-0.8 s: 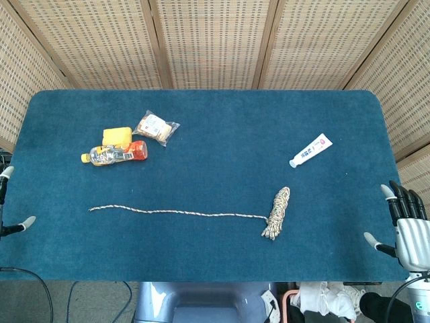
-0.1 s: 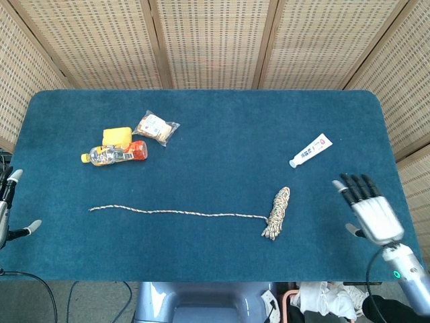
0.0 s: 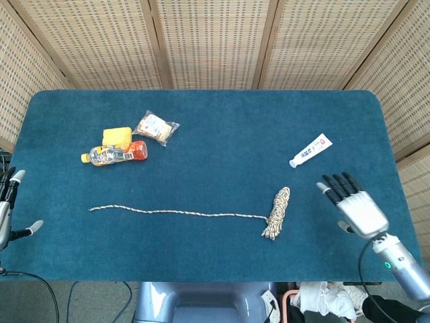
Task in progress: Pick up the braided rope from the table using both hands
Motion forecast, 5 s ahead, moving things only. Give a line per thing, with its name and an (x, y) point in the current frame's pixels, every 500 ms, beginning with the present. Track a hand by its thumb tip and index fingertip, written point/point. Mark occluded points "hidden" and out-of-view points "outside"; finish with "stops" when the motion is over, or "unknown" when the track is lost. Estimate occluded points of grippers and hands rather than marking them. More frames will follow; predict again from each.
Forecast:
left robot hand: (42, 221)/(24, 171) (44, 221)/(26, 171) (45, 220)/(28, 171) (49, 218)/(35, 168) (80, 211)/(74, 177) (120, 206)/(123, 194) (127, 210)/(129, 202) (129, 211)/(130, 205) (128, 210)/(129, 205) (127, 206)/(127, 202) (120, 196)/(121, 192)
right robot hand: (339, 223)/(318, 184) (296, 220)/(271, 201) (281, 219)/(264, 208) (281, 217)/(269, 208) (278, 216)/(265, 207) (276, 215)/(262, 207) (278, 215)/(264, 207) (278, 215)/(264, 207) (280, 216)/(265, 208) (279, 216)/(265, 208) (277, 214)/(263, 205)

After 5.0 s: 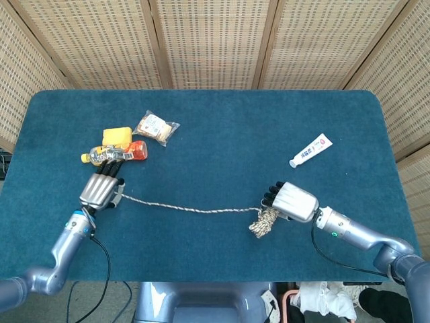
braided rope bundle: (228, 210) (216, 190) (214, 166) (209, 159) (203, 165) (201, 171) (198, 172) (205, 156) (212, 140) (212, 140) (218, 144)
left robot hand: (120, 196)/(121, 192) (96, 182)/(97, 177) (108, 187)/(110, 182) (136, 188)/(137, 183) (173, 183)/(173, 179) (194, 150)/(194, 146) (185, 115)/(184, 110) (160, 122)/(159, 118) (134, 141)/(133, 137) (129, 152)/(129, 148) (125, 161)/(117, 120)
right robot hand: (277, 214)/(263, 205) (249, 196)/(241, 180) (242, 168)/(238, 151) (232, 159)/(230, 143) (220, 168)/(218, 151) (211, 181)/(207, 164) (206, 189)/(201, 171) (217, 173)/(213, 152) (230, 154)/(228, 131) stops

